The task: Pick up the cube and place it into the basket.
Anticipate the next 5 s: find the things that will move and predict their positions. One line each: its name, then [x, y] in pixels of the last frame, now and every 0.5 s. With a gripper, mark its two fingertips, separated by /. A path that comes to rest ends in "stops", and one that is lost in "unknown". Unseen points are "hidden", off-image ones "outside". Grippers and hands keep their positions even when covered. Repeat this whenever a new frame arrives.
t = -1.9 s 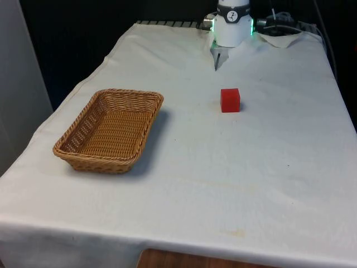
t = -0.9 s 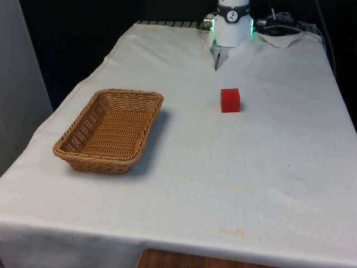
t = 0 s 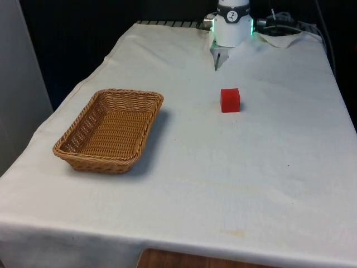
black two-finger gripper: outside outside outside outside [215, 20]/[255, 20] [215, 22]/[255, 23] [215, 31]/[254, 31] [215, 44]/[252, 43] [213, 58]/[249, 56] [212, 65]/[248, 64] [210, 74]/[245, 73]

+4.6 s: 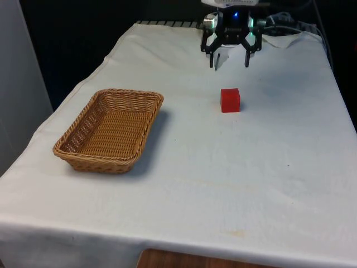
red cube: [230, 100] [230, 100] [230, 100] [230, 100] [230, 100] [230, 100] [230, 100] [231, 100] [232, 100] [233, 100] [235, 93]
black two-finger gripper: [211, 67]/[247, 66] [210, 75]/[245, 75] [211, 82]/[246, 81] [215, 88]/[249, 87] [219, 92]/[253, 91] [218, 98]/[251, 98] [216, 105]/[249, 104] [218, 106]/[247, 106] [220, 107]/[245, 107] [222, 108]/[243, 108] [224, 101]/[245, 101]

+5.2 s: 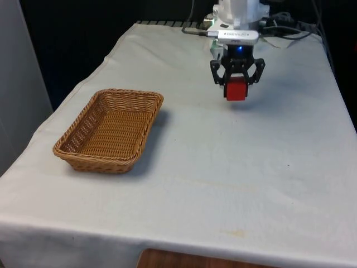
red cube: [236, 89] [238, 76] [240, 66] [242, 56] [244, 44] [242, 39] [239, 33] [225, 38] [211, 43] [197, 47] [180, 58]
black two-finger gripper: [225, 97]/[247, 96] [227, 85]/[249, 84] [229, 75]/[251, 74] [230, 65]/[253, 64] [231, 54]/[255, 52] [229, 49]/[254, 47] [226, 44]/[252, 42] [212, 49]/[238, 47] [198, 53]/[224, 52] [185, 58]/[211, 57] [167, 69]/[193, 68]

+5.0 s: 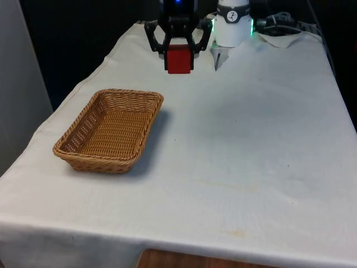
red cube: [179, 59] [157, 69] [142, 72] [128, 76] [118, 85] [118, 92] [117, 100] [116, 106] [117, 112] [119, 117] [121, 120]
black two-finger gripper: [166, 70]/[192, 69] [145, 79]/[171, 79] [130, 82]/[156, 82] [117, 86]/[143, 86] [107, 94]/[133, 94] [107, 101]/[132, 100] [106, 108]/[131, 108] [104, 115]/[129, 115] [107, 120]/[131, 120] [109, 126]/[133, 125] [105, 125]/[139, 125]

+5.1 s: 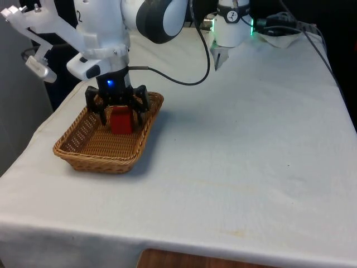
black two-finger gripper: [104, 125]/[141, 125] [100, 114]/[138, 113] [97, 102]/[135, 100] [93, 85]/[132, 84] [93, 74]/[134, 73] [99, 68]/[141, 66] [111, 68]/[154, 64] [128, 67]/[170, 62] [134, 67]/[176, 63] [134, 70]/[175, 67] [135, 70]/[176, 69]

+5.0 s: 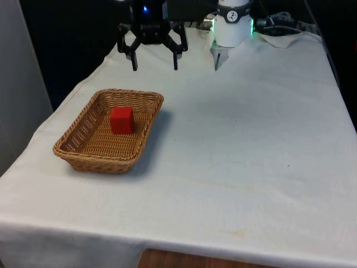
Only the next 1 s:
black two-finger gripper: [135, 70]/[176, 69] [141, 63]/[183, 64] [156, 58]/[198, 60]

